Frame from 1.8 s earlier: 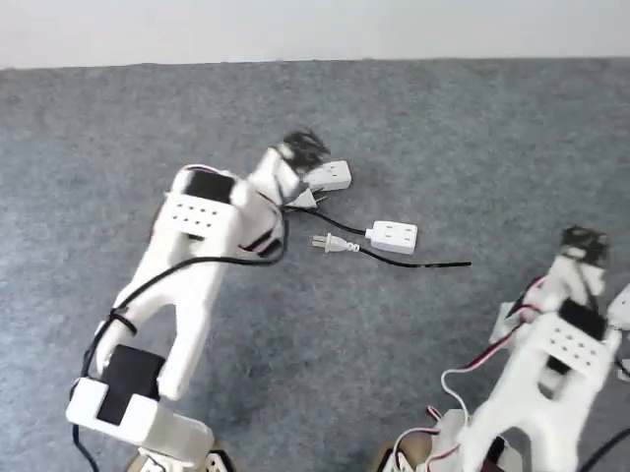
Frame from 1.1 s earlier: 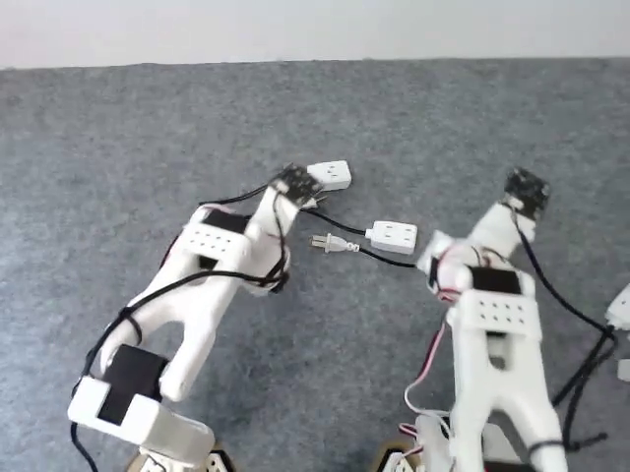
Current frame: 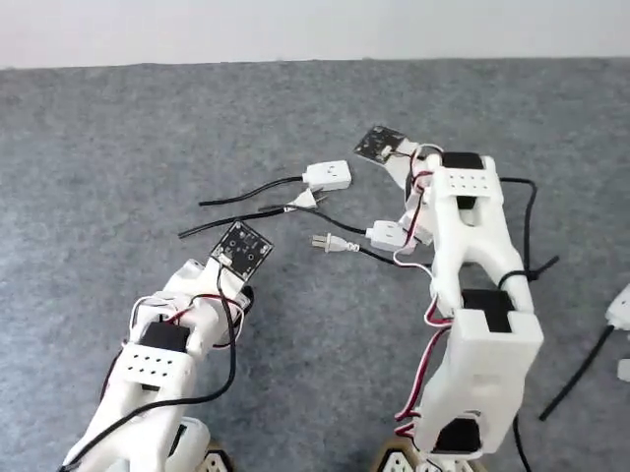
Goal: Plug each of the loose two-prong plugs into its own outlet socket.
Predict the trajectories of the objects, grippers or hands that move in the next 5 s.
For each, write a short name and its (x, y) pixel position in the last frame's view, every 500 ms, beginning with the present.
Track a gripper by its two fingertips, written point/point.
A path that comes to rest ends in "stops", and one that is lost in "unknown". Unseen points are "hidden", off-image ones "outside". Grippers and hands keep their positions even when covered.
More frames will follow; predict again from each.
white outlet socket: (392, 237) (392, 237) (391, 235) (390, 230) (384, 231) hidden hidden hidden hidden hidden (348, 287)
left gripper: (230, 296)/(243, 302) (230, 296)/(243, 302) (231, 296)/(244, 302) (231, 296)/(244, 302) (228, 295)/(241, 301) (208, 284)/(222, 288) (186, 276)/(200, 277) (164, 270)/(177, 269) (150, 265)/(162, 263) (148, 260)/(161, 258) (159, 255)/(173, 253)
right gripper: (408, 240)/(422, 222) (394, 254)/(399, 221) (392, 251)/(395, 219) (391, 246)/(393, 216) (384, 245)/(388, 218) (344, 246)/(354, 219) (327, 264)/(340, 238) (318, 286)/(333, 262) (330, 299)/(342, 274) (346, 303)/(355, 276) (349, 301)/(358, 275)

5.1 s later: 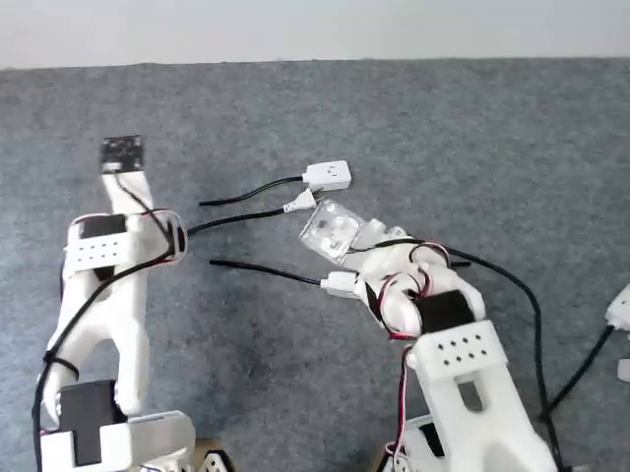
white outlet socket: (348, 287) (348, 287) (348, 287) (345, 302) (344, 306) (344, 306) (344, 306) (344, 306) (344, 306) (345, 301) (348, 286)
left gripper: (161, 254)/(175, 252) (172, 264)/(192, 262) (177, 270)/(201, 268) (175, 270)/(199, 268) (186, 266)/(209, 268) (252, 286)/(268, 305) (293, 294)/(298, 324) (328, 290)/(324, 324) (338, 287)/(332, 322) (342, 284)/(336, 316) (337, 275)/(350, 294)
right gripper: (349, 301)/(358, 275) (351, 302)/(360, 275) (351, 302)/(362, 274) (351, 311)/(369, 282) (363, 294)/(381, 272) (423, 300)/(438, 286) (451, 309)/(465, 300) stops

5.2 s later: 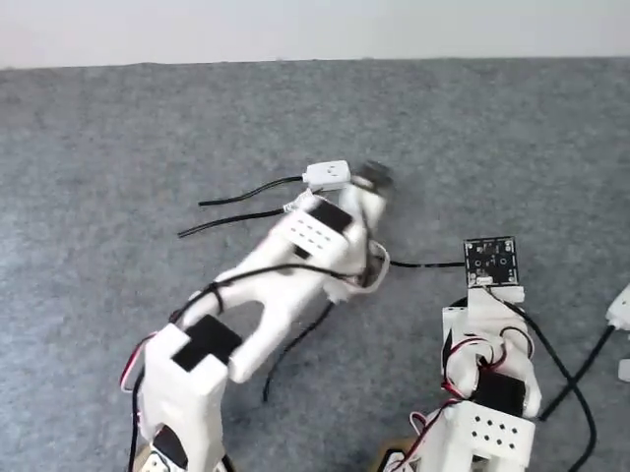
white outlet socket: (348, 279) (308, 272) (299, 268) stops
left gripper: (333, 270)/(358, 283) (294, 267)/(324, 267) (285, 267)/(317, 268) (278, 266)/(314, 268) (255, 270)/(292, 272) (210, 278)/(242, 277) (166, 279)/(192, 273) (151, 280)/(176, 271) (146, 285)/(171, 276) (141, 290)/(166, 282) (139, 292)/(163, 284)
right gripper: (450, 310)/(464, 302) (450, 310)/(464, 302) (446, 310)/(460, 302) (443, 311)/(457, 302) (441, 306)/(455, 298) (419, 291)/(432, 281) (380, 268)/(390, 253) (362, 255)/(375, 240) (355, 252)/(374, 242) (348, 249)/(373, 245) (353, 240)/(380, 248)

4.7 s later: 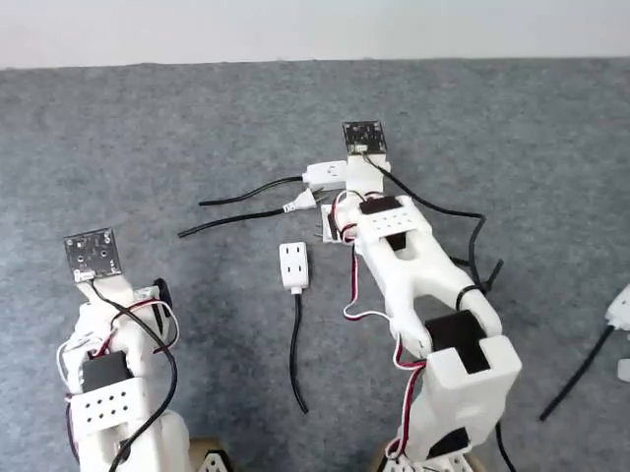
right gripper: (345, 248)/(372, 246) (359, 235)/(386, 250) (351, 242)/(378, 260) (350, 235)/(376, 255) (353, 235)/(378, 256) (355, 236)/(380, 257) (356, 236)/(380, 258) (356, 238)/(377, 259) (355, 238)/(374, 260) (350, 233)/(364, 252) (352, 230)/(365, 247)

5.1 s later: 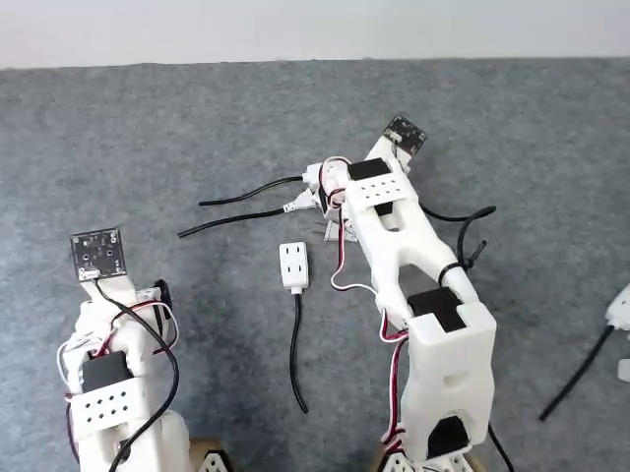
white two-prong plug: (337, 232) (338, 234) (338, 259) (336, 279) (342, 283) (348, 285) (346, 284) (344, 279) (354, 284) stops
right gripper: (352, 230)/(365, 246) (344, 226)/(360, 245) (322, 250)/(348, 261) (324, 277)/(348, 273) (344, 271)/(363, 276) (357, 264)/(376, 277) (363, 262)/(383, 281) (362, 266)/(376, 276) (360, 267)/(373, 266) (357, 266)/(370, 259) (352, 260)/(365, 255)

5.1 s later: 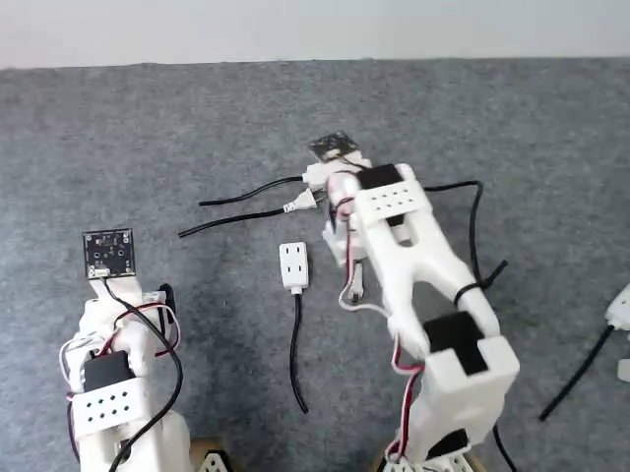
white two-prong plug: (356, 284) (361, 286) (366, 288) (369, 289) (370, 289) (374, 290) (377, 290) (364, 284) (327, 302) stops
right gripper: (351, 259)/(364, 254) (356, 261)/(368, 257) (360, 264)/(373, 261) (362, 267)/(375, 264) (363, 269)/(377, 267) (367, 269)/(382, 268) (371, 269)/(387, 268) (357, 262)/(372, 260) (332, 269)/(344, 269) (324, 275)/(341, 273) (317, 280)/(339, 276)

